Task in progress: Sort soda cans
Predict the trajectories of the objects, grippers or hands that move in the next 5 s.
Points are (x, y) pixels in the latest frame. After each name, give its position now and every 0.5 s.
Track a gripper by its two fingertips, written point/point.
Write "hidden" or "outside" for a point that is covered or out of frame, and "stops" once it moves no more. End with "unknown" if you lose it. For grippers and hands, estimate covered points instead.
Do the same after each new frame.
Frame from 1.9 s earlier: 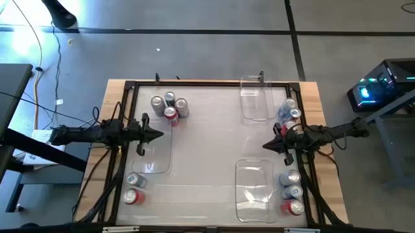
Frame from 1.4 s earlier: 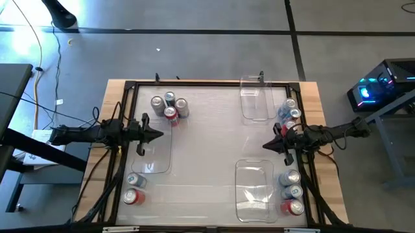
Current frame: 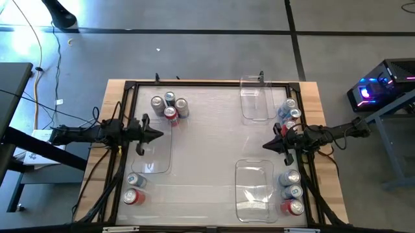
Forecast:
robot's left gripper: (164, 134)/(164, 134) (161, 128)/(161, 128) (158, 125)/(158, 125) (157, 123)/(156, 126) (171, 118)/(173, 125) (180, 103)/(183, 113) (188, 98)/(187, 111) (188, 96)/(187, 109) (184, 94)/(185, 106) (184, 99)/(184, 110) (185, 103)/(183, 113)

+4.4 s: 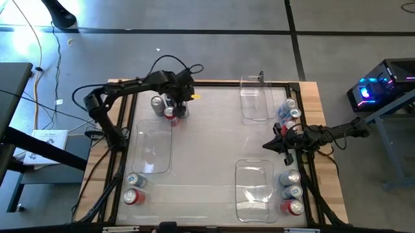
silver soda can: (182, 108) (183, 109) (184, 110) (185, 111) hidden hidden hidden hidden hidden hidden (149, 164)
robot's left gripper: (184, 98)/(184, 110) (185, 102)/(183, 113) (185, 104)/(183, 114) (192, 104)/(189, 115) (201, 110)/(197, 121) (197, 130)/(192, 143) (161, 154)/(157, 170) (149, 143)/(148, 157) (146, 148)/(144, 160) (146, 150)/(144, 164) (146, 153)/(145, 167)

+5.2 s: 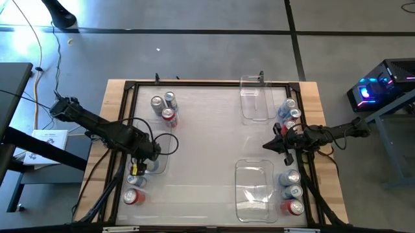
robot's left gripper: (147, 153)/(145, 167) (149, 151)/(147, 165) (149, 153)/(146, 167) (147, 155)/(144, 166) (146, 157)/(142, 170) (141, 156)/(137, 171) (142, 148)/(139, 163) (155, 105)/(158, 120) (152, 90)/(154, 103) (155, 91)/(154, 104) (156, 93)/(156, 106)

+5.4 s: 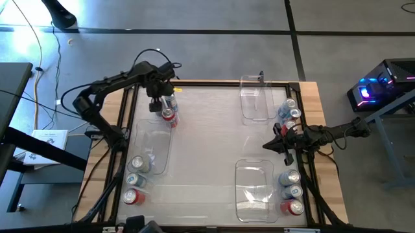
silver soda can: (159, 106) (159, 106) (158, 105) (153, 103) (152, 110) hidden (157, 129) hidden hidden hidden hidden
robot's left gripper: (156, 95)/(157, 107) (156, 96)/(157, 107) (153, 96)/(154, 105) (144, 94)/(146, 105) (145, 103)/(146, 115) (146, 98)/(146, 111) (154, 118)/(152, 132) (153, 151)/(146, 162) (157, 161)/(148, 171) (156, 160)/(147, 173) (154, 158)/(147, 172)

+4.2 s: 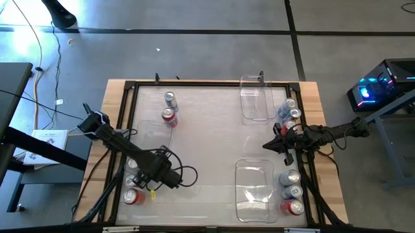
robot's left gripper: (157, 160)/(148, 171) (154, 161)/(146, 174) (155, 155)/(149, 170) (151, 118)/(151, 132) (147, 115)/(148, 126) (145, 118)/(146, 123) (142, 120)/(143, 121) (142, 120)/(144, 123) (141, 115)/(145, 123) (147, 104)/(151, 112) (178, 108)/(177, 117)

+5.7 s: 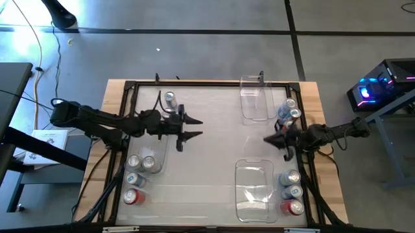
robot's left gripper: (203, 124)/(203, 133) (200, 140)/(201, 149) (199, 142)/(199, 151) stops
robot's right gripper: (263, 138)/(263, 138) (275, 134)/(275, 134) (271, 156)/(271, 156) (257, 140)/(257, 139) (286, 168)/(296, 161) (286, 179)/(299, 173) (289, 182)/(301, 175) (289, 176)/(302, 171) (286, 178)/(298, 172) (287, 177)/(297, 171) (291, 167)/(301, 161)

